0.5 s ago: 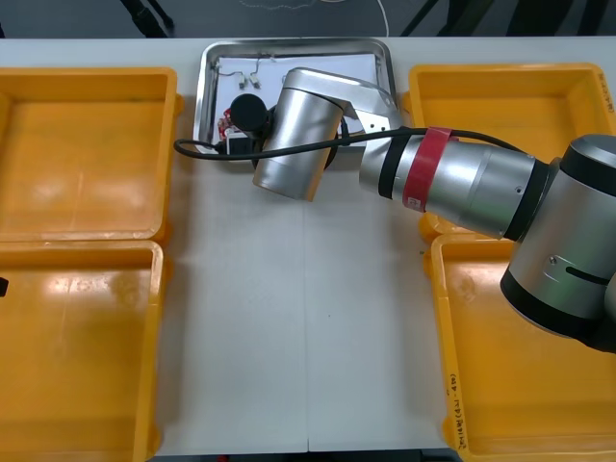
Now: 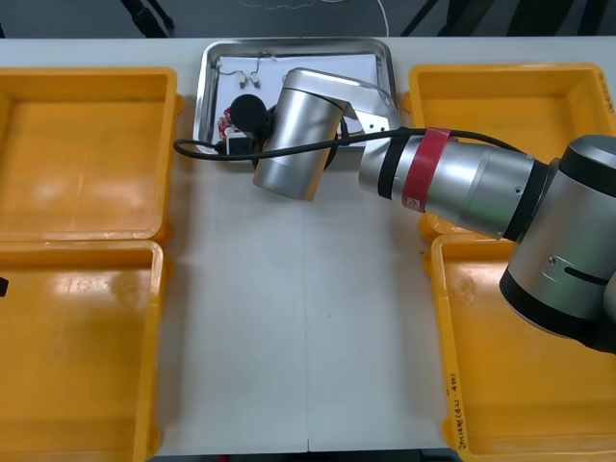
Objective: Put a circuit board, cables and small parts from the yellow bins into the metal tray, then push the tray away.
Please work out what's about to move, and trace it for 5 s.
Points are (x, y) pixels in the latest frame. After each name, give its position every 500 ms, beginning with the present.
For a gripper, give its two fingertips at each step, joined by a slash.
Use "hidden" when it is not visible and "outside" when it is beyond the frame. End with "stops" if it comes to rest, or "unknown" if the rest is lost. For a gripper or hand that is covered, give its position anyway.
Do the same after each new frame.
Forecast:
robot's right gripper: (295, 155)/(295, 148) (294, 161)/(294, 153) (299, 171)/(297, 143) (292, 175)/(288, 145) (310, 191)/(311, 159) (340, 204)/(352, 173) (405, 240)/(425, 213) (457, 266)/(485, 247) (501, 279)/(533, 268) (503, 281)/(537, 277) (508, 280)/(543, 282)

